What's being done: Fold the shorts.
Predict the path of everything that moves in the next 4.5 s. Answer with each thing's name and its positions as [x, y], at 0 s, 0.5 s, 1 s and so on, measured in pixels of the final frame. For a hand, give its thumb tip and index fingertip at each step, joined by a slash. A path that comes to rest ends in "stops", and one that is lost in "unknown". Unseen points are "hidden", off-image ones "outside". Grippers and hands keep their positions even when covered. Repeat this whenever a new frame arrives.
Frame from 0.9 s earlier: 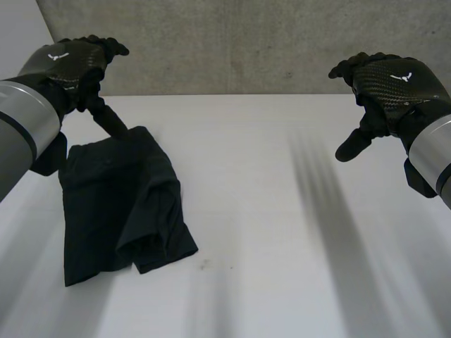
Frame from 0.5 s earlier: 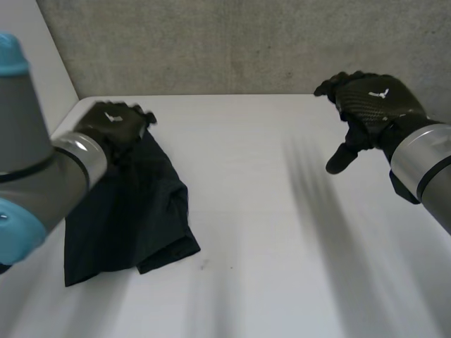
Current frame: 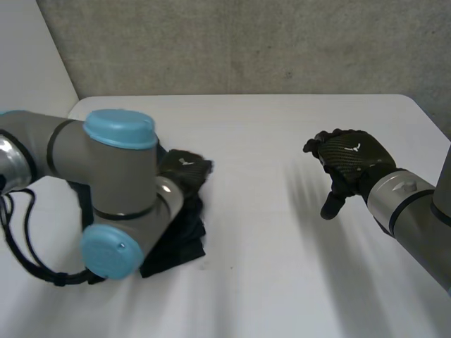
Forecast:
dark shorts: [136, 208] [235, 261] [230, 257] [225, 254] [223, 253] [224, 254] [221, 252] [144, 187] [158, 155] [203, 178]
left robot hand: [196, 210]/[211, 168] [260, 247]/[289, 180] [212, 207]/[233, 156] [164, 168]/[177, 131] [142, 158]/[151, 126] [155, 184]/[167, 150] [156, 188]/[165, 170] [73, 90]/[78, 77] [242, 144]/[261, 116] [190, 166]/[212, 117]
right robot hand: [325, 215]/[305, 150] [345, 197]/[329, 130] [343, 201]/[326, 135] [340, 204]/[323, 139] [338, 207]/[321, 143] [338, 210]/[320, 146] [337, 212]/[319, 149] [337, 212]/[319, 149] [354, 194]/[345, 130] [328, 214]/[310, 151]

